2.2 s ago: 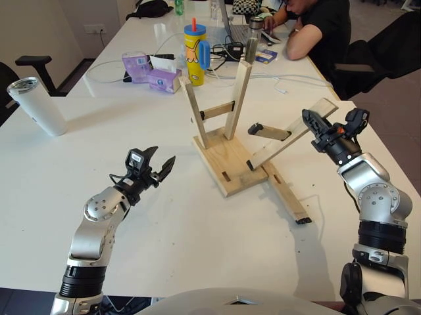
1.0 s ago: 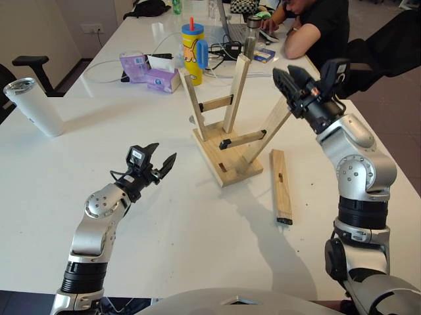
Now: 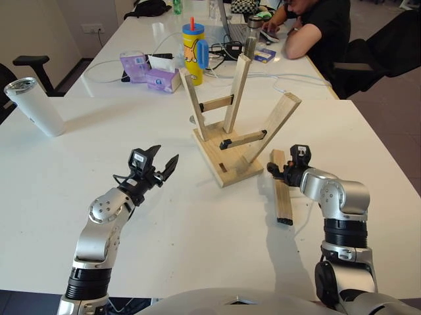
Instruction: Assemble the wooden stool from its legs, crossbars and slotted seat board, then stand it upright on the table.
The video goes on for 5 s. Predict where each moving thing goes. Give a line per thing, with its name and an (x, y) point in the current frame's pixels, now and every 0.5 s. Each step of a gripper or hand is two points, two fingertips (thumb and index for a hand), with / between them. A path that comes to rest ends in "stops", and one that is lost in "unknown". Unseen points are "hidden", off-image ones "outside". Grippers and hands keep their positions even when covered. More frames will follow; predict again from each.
wooden stool seat board with leg pair: (224, 132) (224, 132) (224, 132) (224, 132) (224, 132) (224, 132) (224, 132) (224, 132) (224, 132) (224, 132) (210, 136)
wooden leg with crossbar: (266, 133) (266, 133) (266, 133) (266, 133) (266, 133) (266, 133) (266, 133) (266, 133) (266, 133) (266, 133) (220, 147)
slotted wooden leg: (282, 187) (298, 142) (314, 97) (319, 61) (279, 64) (239, 67) (203, 70) (187, 76) (170, 82) (161, 94) (143, 125)
left gripper: (161, 145)/(178, 154) (162, 137)/(180, 146) (164, 129)/(182, 138) (167, 117)/(187, 126) (177, 87)/(199, 97) (188, 58)/(211, 68) (193, 36)/(216, 46) (174, 44)/(196, 50) (154, 51)/(175, 54) (140, 64)/(159, 62) (112, 99)/(127, 95)
right gripper: (268, 165)/(289, 164) (286, 126)/(306, 124) (304, 86)/(324, 84) (310, 56)/(329, 52) (271, 65)/(289, 52) (232, 73)/(248, 53) (209, 78)/(225, 52) (248, 66)/(269, 47) (288, 54)/(313, 42) (310, 74)/(338, 70) (223, 135)/(239, 128)
hand (seated person) on the left: (270, 31)/(262, 30) (270, 30)/(263, 29) (270, 29)/(263, 29) (270, 29)/(263, 28) (268, 27)/(261, 26) (267, 26)/(260, 24) (265, 24)/(258, 22) (266, 21)/(258, 18) (266, 18)/(258, 14) stops

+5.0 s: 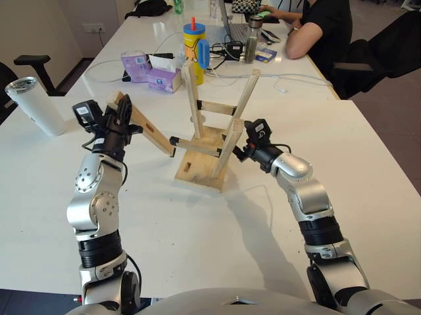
slotted wooden leg: (143, 125) (155, 134) (153, 135) (148, 133) (152, 137) (153, 138) (156, 137) (161, 135) stops
left gripper: (112, 99)/(127, 95) (122, 106)/(136, 102) (121, 110)/(136, 107) (111, 109)/(125, 105) (118, 110)/(132, 108) (122, 110)/(136, 109) (128, 110)/(143, 109) (137, 108)/(152, 107) stops
right gripper: (223, 135)/(239, 128) (224, 136)/(241, 129) (228, 136)/(245, 121) (230, 137)/(247, 121) (230, 136)/(247, 121) (231, 136)/(248, 121) (229, 134)/(246, 118) (220, 128)/(238, 112) (215, 132)/(229, 117) (211, 137)/(220, 122) (210, 140)/(218, 125)
hand (seated person) on the left: (268, 16)/(259, 11) (267, 16)/(259, 11) (267, 16)/(259, 11) (267, 16)/(259, 11) (267, 16)/(259, 11) (267, 16)/(258, 11) (267, 16)/(257, 11) (267, 17)/(258, 13) (269, 22)/(261, 20) (270, 28)/(263, 27) (270, 30)/(263, 29)

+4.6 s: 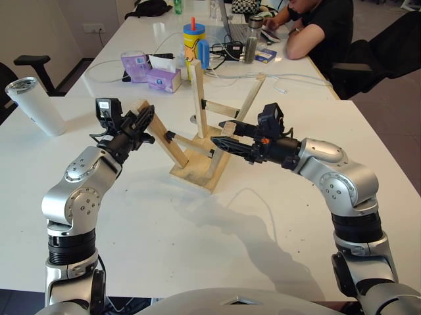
wooden leg with crossbar: (214, 148) (214, 149) (213, 150) (213, 151) (214, 151) (219, 150) (224, 147) (227, 146) (228, 147) (233, 154) (230, 154)
slotted wooden leg: (161, 135) (162, 134) (162, 134) (162, 135) (165, 136) (169, 133) (172, 132) (174, 132) (175, 135) (177, 146) (174, 146)
left gripper: (138, 107)/(153, 106) (139, 106)/(155, 105) (140, 106)/(156, 106) (141, 106)/(158, 106) (152, 126)/(173, 127) (161, 123)/(184, 122) (160, 104)/(181, 104) (144, 56)/(161, 55) (138, 38)/(151, 30) (142, 69)/(157, 62) (61, 26)/(70, 16)
right gripper: (210, 138)/(218, 123) (210, 141)/(218, 125) (211, 143)/(218, 127) (212, 146)/(218, 128) (211, 145)/(217, 128) (209, 157)/(217, 141) (212, 130)/(222, 115) (231, 65)/(248, 56) (239, 28)/(260, 18) (219, 92)/(235, 75) (215, 91)/(232, 75)
hand (seated person) on the left: (270, 29)/(264, 28) (270, 30)/(263, 29) (269, 32)/(262, 30) (268, 33)/(261, 31) (270, 34)/(263, 32) (270, 28)/(263, 26) (270, 27)/(263, 25) (270, 26)/(263, 24) outside (267, 38)/(260, 35) (262, 36)/(256, 33)

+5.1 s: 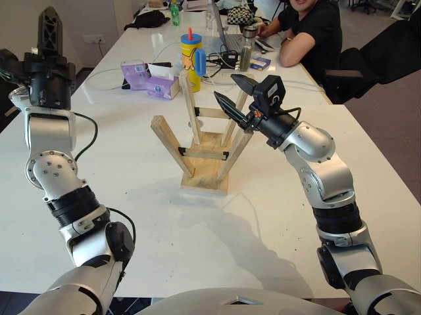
wooden stool seat board with leg pair: (209, 141) (213, 142) (211, 141) (222, 137) (232, 132) (232, 132) (235, 148) (247, 165) (238, 168) (228, 171) (222, 173)
wooden leg with crossbar: (229, 154) (237, 154) (232, 153) (246, 146) (261, 140) (261, 140) (245, 159) (220, 179) (202, 181) (184, 184) (171, 184)
slotted wooden leg: (173, 146) (182, 148) (178, 146) (190, 141) (203, 137) (204, 137) (191, 140) (191, 140) (177, 141) (164, 143) (157, 142)
left gripper: (45, 17)/(52, 7) (159, 77)/(168, 70) (93, 22)/(102, 11) (129, 46)/(142, 34) (166, 70)/(182, 58) (164, 73)/(181, 64) (128, 84)/(146, 77) (113, 93)/(132, 87) (115, 101)/(134, 100) (117, 110)/(136, 112) (127, 110)/(146, 115)
right gripper: (214, 91)/(231, 75) (223, 93)/(240, 76) (215, 93)/(232, 75) (212, 117)/(226, 102) (209, 141)/(220, 129) (266, 0)/(293, 0) (222, 128)/(232, 112) outside outside outside (228, 148)/(239, 136)
hand (seated person) on the left: (261, 35)/(255, 32) (268, 39)/(261, 35) (260, 37)/(254, 34) (263, 31)/(258, 29) (267, 26)/(261, 23) (269, 26)/(263, 24) (266, 26)/(261, 23) (269, 26)/(263, 24) stops

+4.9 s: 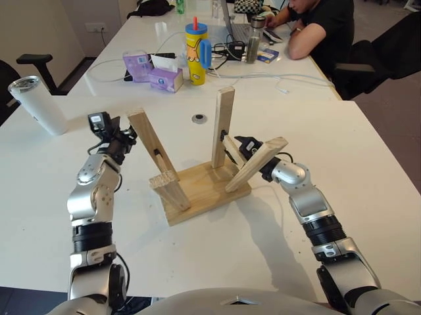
wooden stool seat board with leg pair: (220, 174) (229, 171) (231, 169) (232, 169) (232, 169) (229, 155) (224, 151) (221, 148) (220, 129) (217, 96) (218, 91)
wooden leg with crossbar: (170, 186) (175, 177) (173, 169) (174, 169) (174, 169) (177, 133) (178, 123) (179, 116) (182, 113) (185, 112) (185, 122)
slotted wooden leg: (153, 144) (171, 135) (177, 131) (179, 131) (178, 131) (184, 123) (183, 135) (183, 143) (185, 123) (187, 92) (187, 93)
left gripper: (119, 117)/(137, 123) (150, 91)/(170, 90) (142, 107)/(160, 108) (153, 175)/(163, 177) (162, 188)/(168, 189) (167, 176)/(171, 177) (165, 171)/(169, 172) (165, 169)/(168, 170) (164, 148)/(167, 149) (158, 107)/(162, 108) (158, 96)/(162, 97)
right gripper: (224, 149)/(234, 136) (245, 144)/(255, 131) (260, 141)/(273, 132) (276, 175)/(285, 170) (266, 186)/(271, 183) (264, 179)/(267, 177) (262, 171)/(265, 169) (259, 169)/(262, 166) (260, 151)/(263, 149) (269, 112)/(273, 110) (278, 94)/(282, 92)
hand (seated person) on the left: (270, 26)/(264, 23) (268, 26)/(262, 23) (265, 26)/(259, 23) (268, 27)/(262, 24) (268, 27)/(262, 24) (266, 27)/(261, 24) (267, 24)/(260, 20) (267, 22)/(260, 17) (266, 19)/(258, 14) stops

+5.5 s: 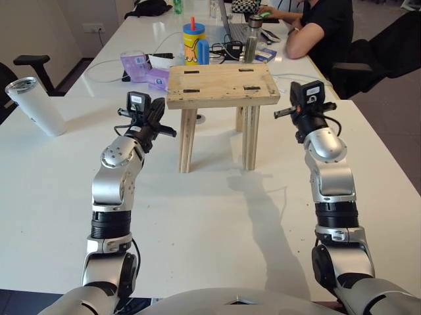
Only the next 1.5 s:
wooden stool seat board with leg pair: (222, 97) (222, 97) (247, 95) (316, 91)
wooden leg with crossbar: (187, 133) (189, 133) (213, 129) (273, 114)
slotted wooden leg: (190, 102) (191, 102) (218, 99) (300, 91)
left gripper: (160, 98)/(164, 98) (156, 96)/(160, 97) (184, 89)/(188, 90) (225, 89)/(228, 91)
right gripper: (291, 83)/(295, 82) (240, 45)/(244, 43) (211, 123)/(213, 121) (218, 166)/(220, 163)

